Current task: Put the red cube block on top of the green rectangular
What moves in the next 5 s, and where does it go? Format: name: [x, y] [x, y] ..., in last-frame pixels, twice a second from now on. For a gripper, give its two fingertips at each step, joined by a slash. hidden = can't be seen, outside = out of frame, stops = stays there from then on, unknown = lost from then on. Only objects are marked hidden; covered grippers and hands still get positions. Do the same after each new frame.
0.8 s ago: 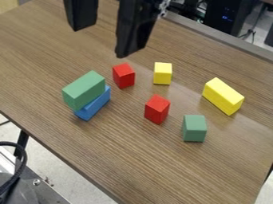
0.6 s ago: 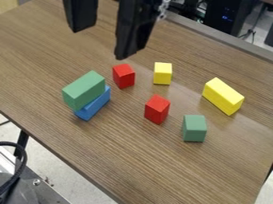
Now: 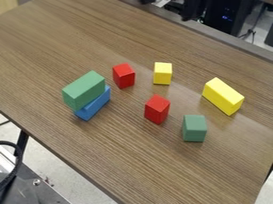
red cube: [157, 109] [157, 109] [157, 109] [157, 109] [157, 109] [157, 109] [158, 109] [160, 109] [162, 109] [151, 103] [121, 82]
black robot gripper: [147, 3]/[186, 20] [176, 24]/[211, 38] [164, 48]/[197, 62] [152, 71]/[184, 86] [142, 89]/[172, 104] [131, 103]/[161, 118] [125, 106]/[156, 120] [135, 105]/[165, 117] [145, 105]/[173, 113] [137, 96]/[164, 105] [106, 73]/[133, 84]

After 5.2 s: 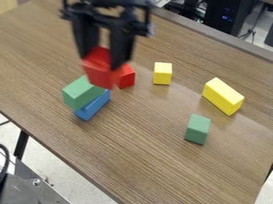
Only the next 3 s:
red cube: [102, 68] [93, 70] [84, 71] [75, 73] [80, 70] [82, 67] [81, 74]
black robot gripper: [86, 57]/[115, 69] [78, 60]/[106, 70] [70, 63]/[97, 70] [62, 65]/[88, 71] [66, 63]/[91, 68] [67, 58]/[95, 63] [64, 58]/[100, 65]

